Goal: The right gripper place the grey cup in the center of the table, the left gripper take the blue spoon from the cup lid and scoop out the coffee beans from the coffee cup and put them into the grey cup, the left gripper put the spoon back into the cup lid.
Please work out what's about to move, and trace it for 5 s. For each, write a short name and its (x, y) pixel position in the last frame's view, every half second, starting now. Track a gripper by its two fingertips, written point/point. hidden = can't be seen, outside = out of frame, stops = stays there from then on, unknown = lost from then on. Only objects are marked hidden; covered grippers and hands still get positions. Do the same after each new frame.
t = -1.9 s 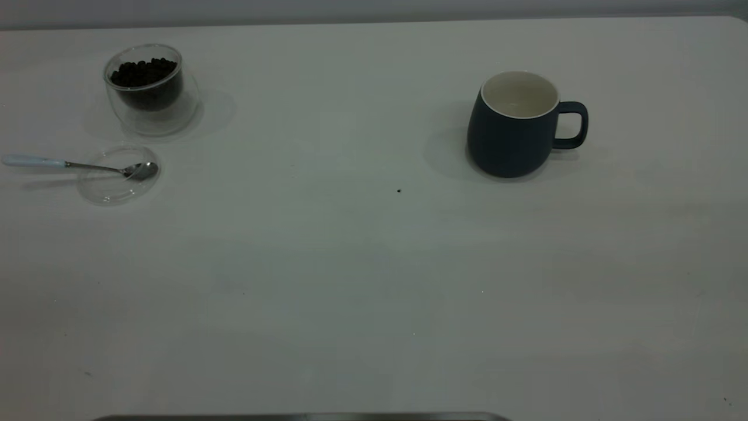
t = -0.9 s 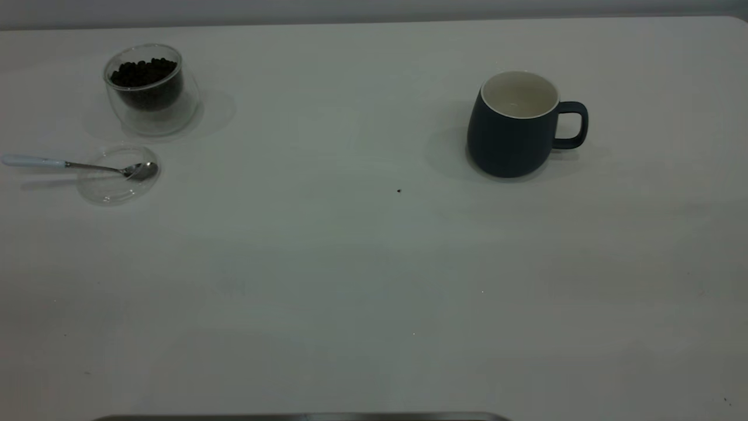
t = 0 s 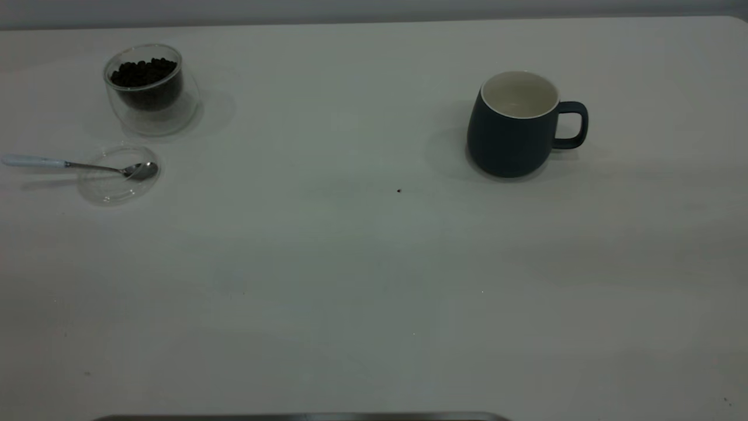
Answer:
dark grey mug: (520, 124) (520, 124) (520, 124) (520, 124) (525, 125) (531, 127) (519, 132) (477, 134) (432, 136) (424, 137) (424, 137)
robot's right gripper: outside outside outside/(703, 4) (596, 29)/(626, 36) (551, 88)/(576, 87) (549, 100)/(575, 99) (507, 106)/(533, 101) (454, 106)/(482, 100) (400, 88)/(430, 84) (380, 86)/(410, 80) (379, 60)/(408, 52)

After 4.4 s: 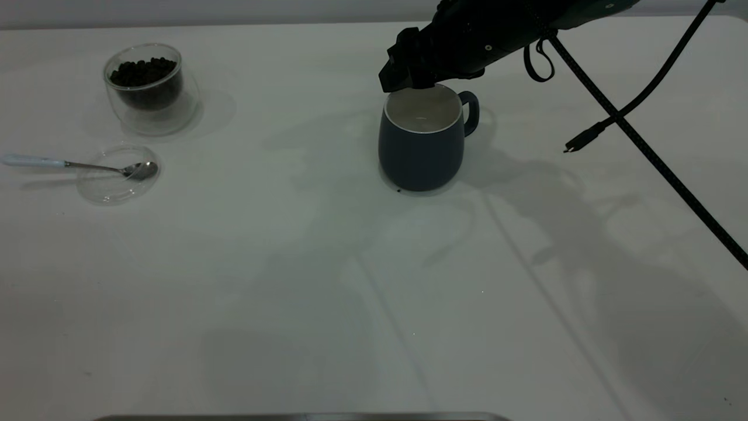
dark grey mug: (424, 137) (424, 137) (427, 136) (430, 136) (424, 134) (415, 131) (415, 131) (408, 127) (378, 122) (362, 126) (359, 129)
robot's right gripper: (381, 85)/(411, 80) (381, 65)/(411, 57) (397, 129)/(422, 119) (389, 119)/(417, 115) (361, 107)/(390, 105) (342, 98)/(373, 96) (346, 103)/(377, 99) (345, 119)/(375, 117) (295, 103)/(326, 101) (300, 115)/(329, 113) outside/(312, 17)

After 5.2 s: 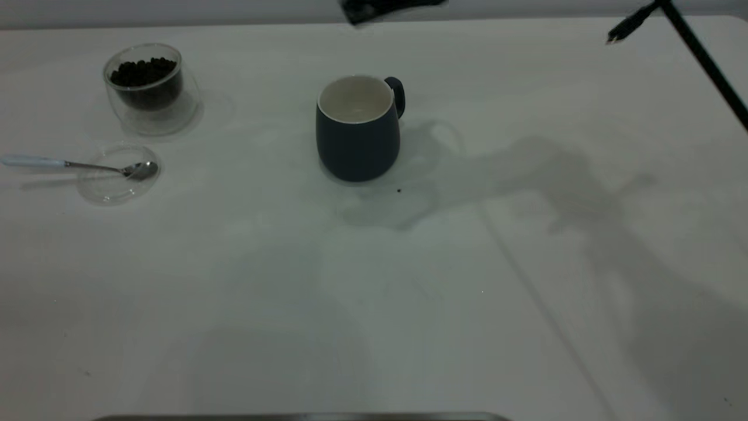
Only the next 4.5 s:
robot's right gripper: outside/(345, 19) (617, 57)/(666, 46) outside outside outside outside outside outside stops

